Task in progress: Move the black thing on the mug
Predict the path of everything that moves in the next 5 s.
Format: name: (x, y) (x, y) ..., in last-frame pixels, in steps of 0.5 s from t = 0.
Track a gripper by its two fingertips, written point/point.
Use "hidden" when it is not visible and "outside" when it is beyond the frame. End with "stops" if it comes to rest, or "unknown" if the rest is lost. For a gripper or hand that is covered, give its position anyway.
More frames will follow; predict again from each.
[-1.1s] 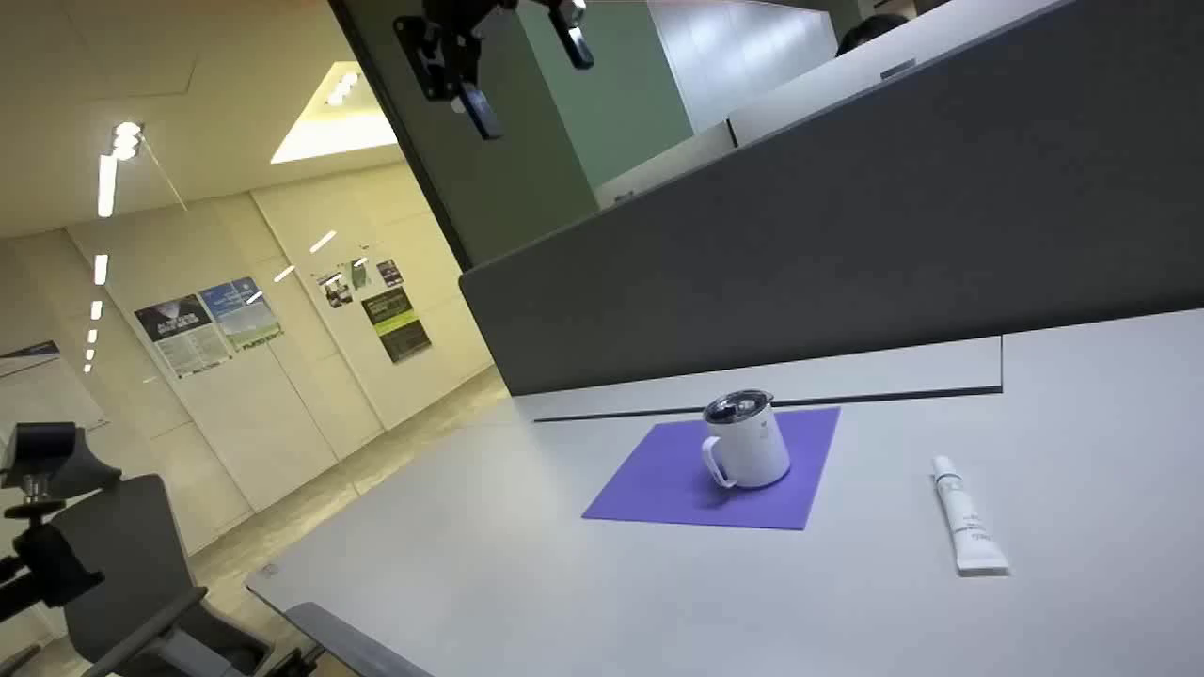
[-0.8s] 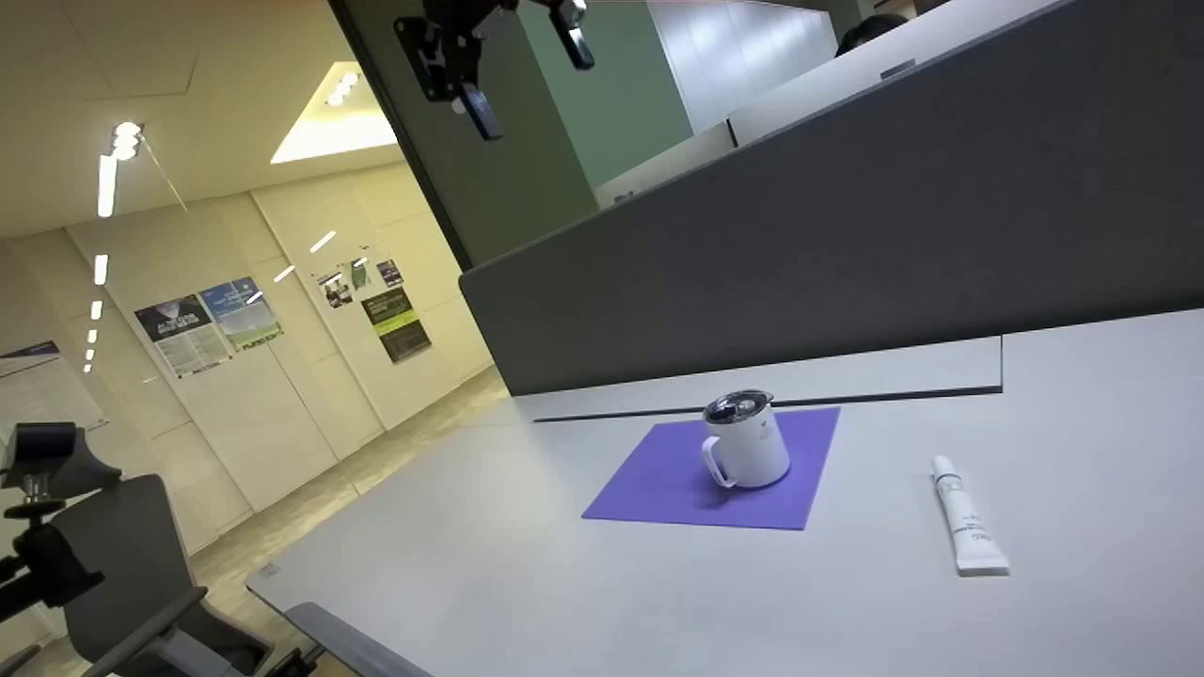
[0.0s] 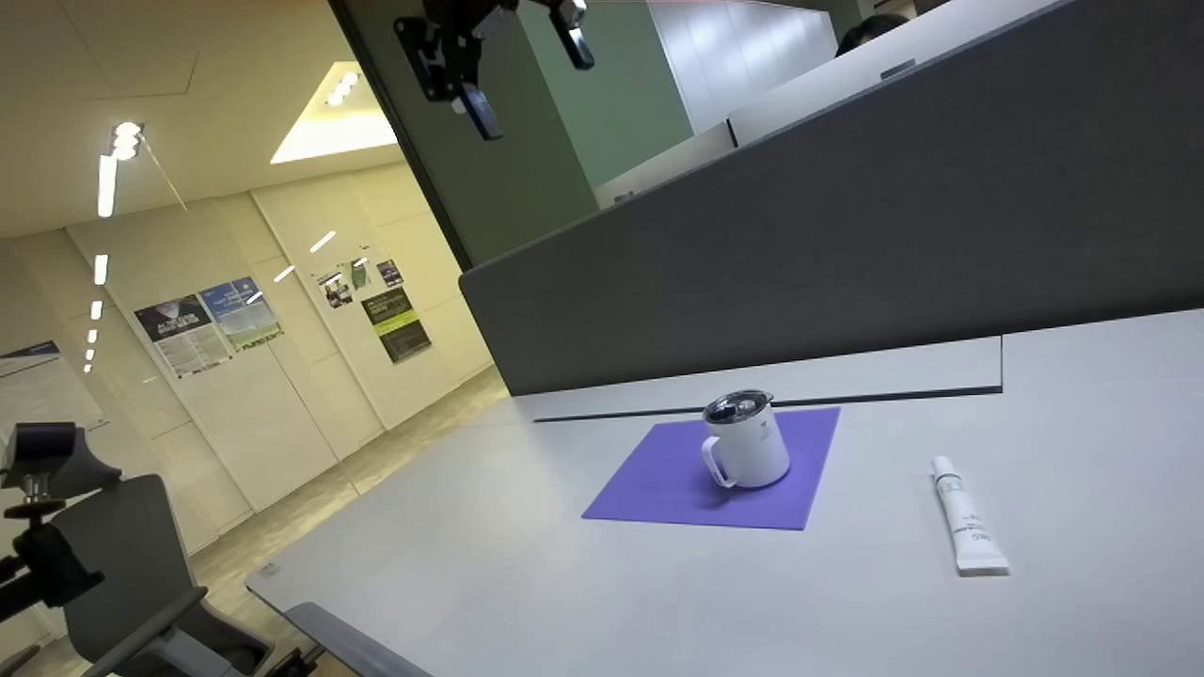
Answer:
gripper: (585, 64)/(500, 132) (625, 106)/(543, 166) (686, 244)/(646, 263) (688, 308)/(687, 309) (693, 309)/(692, 309) (697, 302)/(696, 303) (724, 307)/(724, 307) (725, 354)/(724, 354) (735, 389)/(734, 389) (726, 404)/(726, 404) (722, 405)/(721, 405)

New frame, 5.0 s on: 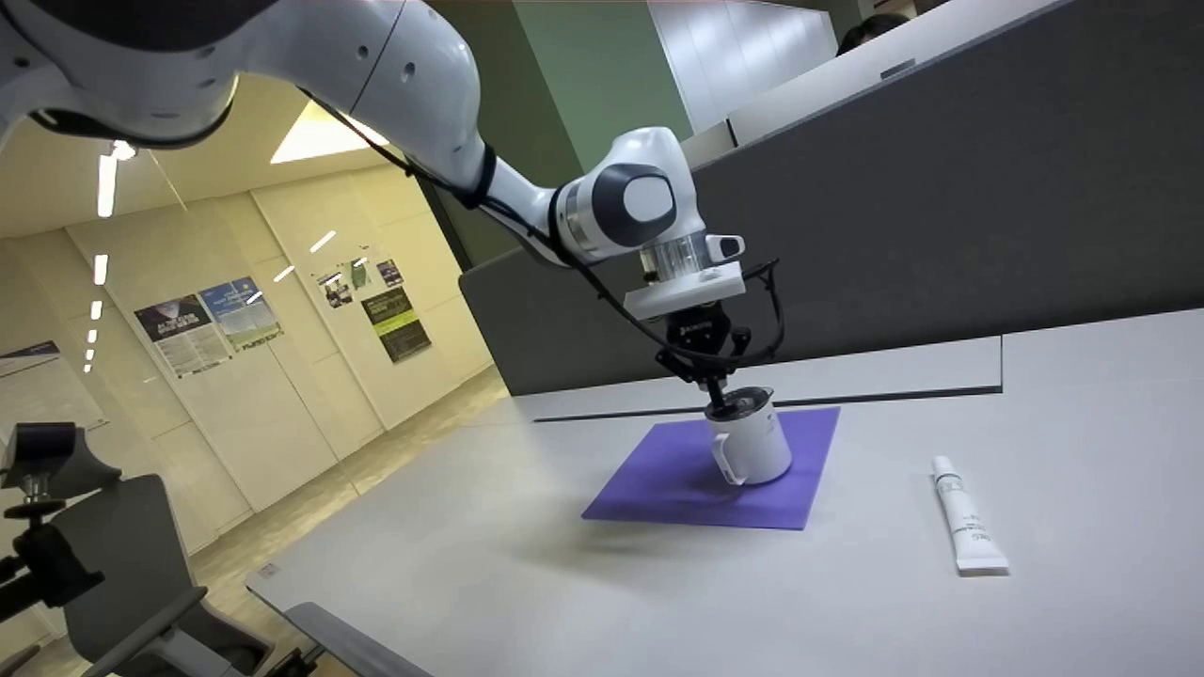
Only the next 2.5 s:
gripper: (722, 405)/(721, 405) (723, 407)/(722, 407) (736, 398)/(736, 399) (739, 383)/(739, 383) (707, 304)/(703, 305) (711, 276)/(672, 291)

